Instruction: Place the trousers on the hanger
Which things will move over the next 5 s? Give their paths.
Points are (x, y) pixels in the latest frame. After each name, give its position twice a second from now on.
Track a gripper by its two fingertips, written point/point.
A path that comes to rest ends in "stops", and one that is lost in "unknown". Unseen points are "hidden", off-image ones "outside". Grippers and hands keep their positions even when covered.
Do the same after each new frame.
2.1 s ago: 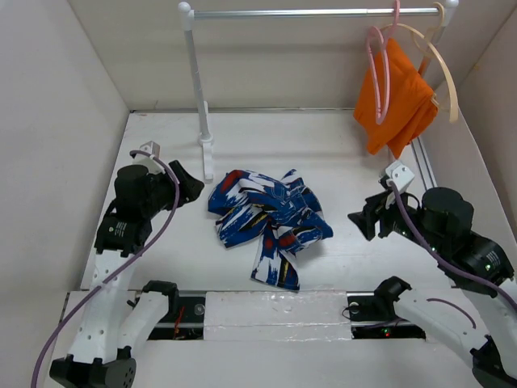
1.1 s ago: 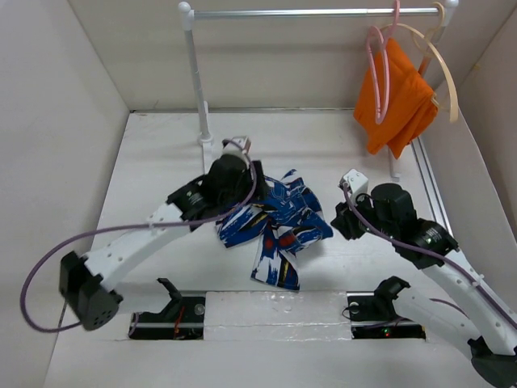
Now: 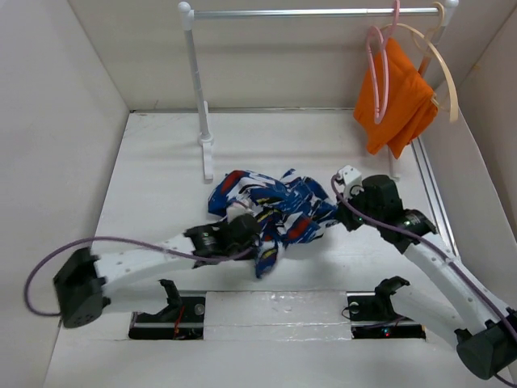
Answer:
blue patterned trousers: (270, 213) (270, 223) (270, 232) (271, 236) (267, 221) (261, 204) (267, 220) (267, 220) (268, 216) (266, 223) (276, 225)
robot's left gripper: (255, 251)/(257, 250) (160, 201)/(168, 195) (195, 192)/(224, 182) (242, 174)/(266, 173) (204, 191)/(206, 190) (172, 187)/(195, 179) (241, 223)/(264, 223) (254, 247)/(274, 245) (251, 201)/(254, 201) (211, 193)/(236, 185) (272, 238)/(294, 244)
robot's right gripper: (335, 215)/(335, 215) (363, 218)/(363, 218) (352, 246)/(353, 246) (333, 234)/(351, 229) (346, 187)/(346, 187) (345, 213)/(366, 207) (342, 222)/(356, 221) (342, 223)/(350, 221) (348, 196)/(348, 196) (324, 197)/(342, 190) (357, 213)/(378, 215)

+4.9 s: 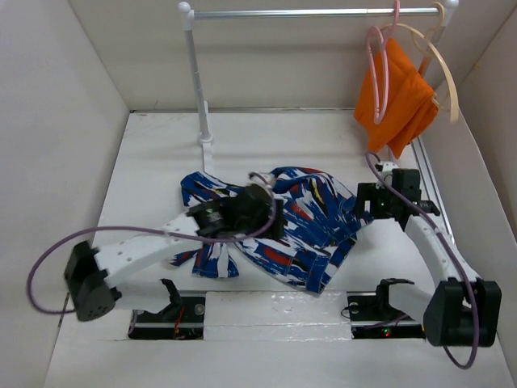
blue patterned trousers: (276, 225) (276, 225) (297, 237) (321, 252) (321, 252) (321, 252) (320, 252) (320, 251) (322, 245) (306, 229) (292, 221)
robot's left gripper: (261, 227)/(284, 231) (285, 270)/(295, 275) (333, 296)/(335, 298) (334, 250)/(353, 259) (204, 217)/(227, 205) (191, 218)/(212, 203) (187, 218)/(208, 204) (215, 221)/(238, 215) (249, 248)/(259, 248) (195, 173)/(197, 172) (185, 183)/(206, 176)
robot's right gripper: (353, 210)/(374, 210) (364, 221)/(368, 223) (399, 173)/(399, 173) (397, 180)/(410, 185) (295, 230)/(307, 221) (223, 240)/(231, 228) (236, 234)/(236, 234) (327, 194)/(327, 194) (352, 210)/(352, 210) (313, 225)/(313, 225) (285, 234)/(293, 221)

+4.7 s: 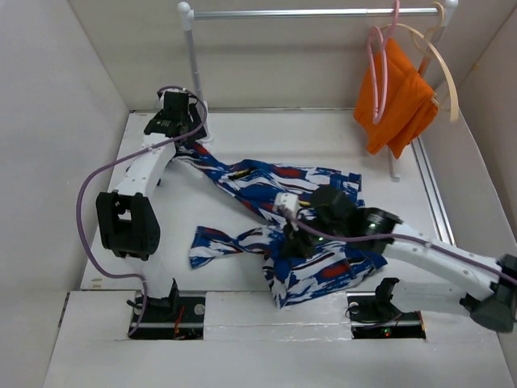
blue patterned trousers: (293, 221) (291, 221) (288, 221) (301, 218) (325, 213) (333, 211) (332, 210) (331, 209) (327, 206) stops
robot's left gripper: (180, 142)/(200, 135) (184, 199)/(205, 192) (196, 199)/(217, 193) (197, 196)/(217, 191) (188, 193)/(209, 186) (210, 205)/(223, 204) (214, 224)/(227, 224) (179, 185)/(181, 184) (132, 171)/(137, 153) (168, 168)/(184, 159) (169, 192)/(187, 187)
robot's right gripper: (279, 255)/(280, 254) (333, 200)/(333, 200) (351, 205)/(369, 209) (358, 203)/(358, 203) (410, 170)/(427, 178) (355, 203)/(357, 203) (345, 217)/(352, 215) (345, 212)/(352, 209) (340, 214)/(348, 210) (336, 216)/(338, 214) (331, 217)/(338, 213)

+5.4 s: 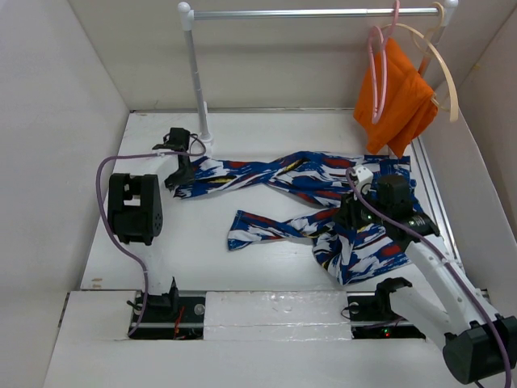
blue patterned trousers: (327, 206) (326, 205) (320, 204) (314, 203) (311, 202) (311, 202) (311, 200) (304, 200) (293, 205) (289, 212) (287, 217)
robot's left gripper: (175, 188)/(185, 185) (167, 162)/(169, 161) (156, 162)/(158, 160) (140, 154)/(156, 140) (246, 198)/(264, 195) (248, 217)/(267, 213) (251, 215)/(253, 215) (184, 167)/(186, 166) (138, 222)/(139, 219) (114, 230)/(117, 221) (108, 227)/(115, 212)
robot's right gripper: (331, 218)/(338, 214) (325, 229)/(334, 222) (319, 214)/(330, 206) (317, 205)/(328, 197) (327, 197)/(333, 192) (333, 200)/(340, 194) (333, 209)/(339, 203) (330, 220)/(336, 214) (326, 231)/(334, 224) (321, 240)/(330, 231) (319, 234)/(319, 234)

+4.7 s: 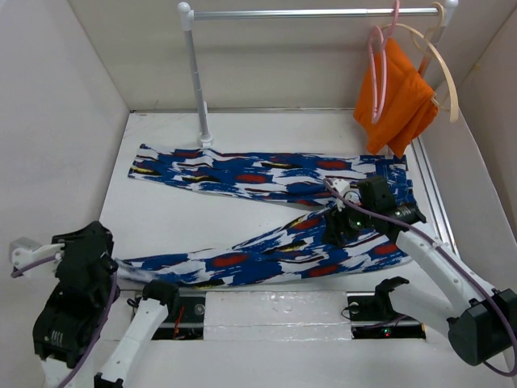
blue patterned trousers: (287, 217) (287, 217) (288, 217) (287, 210) (287, 204) stops
robot's left gripper: (95, 225)/(96, 219) (134, 210)/(143, 196) (152, 181)/(163, 170) (160, 179)/(173, 169) (160, 206)/(178, 190) (137, 235)/(143, 217) (130, 258)/(131, 234) (133, 240)/(133, 238) (128, 204)/(128, 202) (138, 197)/(139, 195) (136, 197)/(136, 194)
robot's right gripper: (320, 240)/(329, 231) (300, 239)/(305, 232) (250, 243)/(252, 236) (249, 225)/(249, 225) (250, 196)/(257, 189) (293, 217)/(295, 214) (315, 233)/(320, 227) (327, 227)/(338, 221) (376, 226)/(387, 230) (413, 234)/(425, 246) (411, 247)/(421, 259)

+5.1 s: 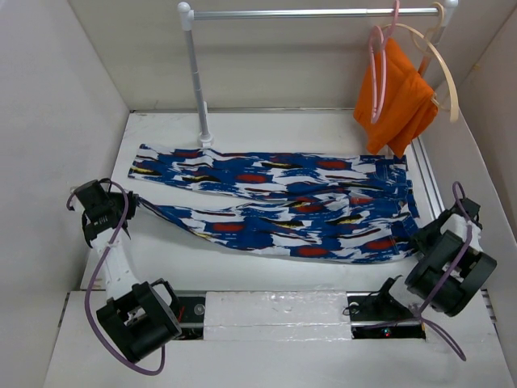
blue patterned trousers: (291, 204) (291, 201) (281, 187) (280, 178) (282, 173) (283, 172) (283, 172) (283, 172) (282, 174) (286, 198) (283, 210)
orange garment: (395, 101) (395, 101) (393, 100) (384, 93) (379, 88) (383, 97) (388, 103) stops
beige hanger: (427, 58) (427, 58) (425, 57) (418, 52) (415, 49) (417, 55) (414, 63) stops
robot's left gripper: (135, 197)/(135, 195) (131, 195)/(131, 193) (119, 173)/(119, 171) (125, 151)/(125, 149) (136, 145)/(138, 142) (126, 147)/(136, 131) (151, 186)/(160, 168) (155, 180)/(156, 178) (149, 183)/(150, 181) (137, 205)/(138, 204) (136, 186)/(148, 171)
robot's right gripper: (412, 248)/(421, 260) (423, 242)/(423, 242) (423, 177)/(423, 177) (411, 159)/(411, 159) (406, 149)/(407, 149) (397, 147)/(413, 156) (394, 180)/(410, 191) (400, 186)/(412, 200) (402, 184)/(403, 185) (410, 218)/(411, 219) (410, 219)/(426, 237)

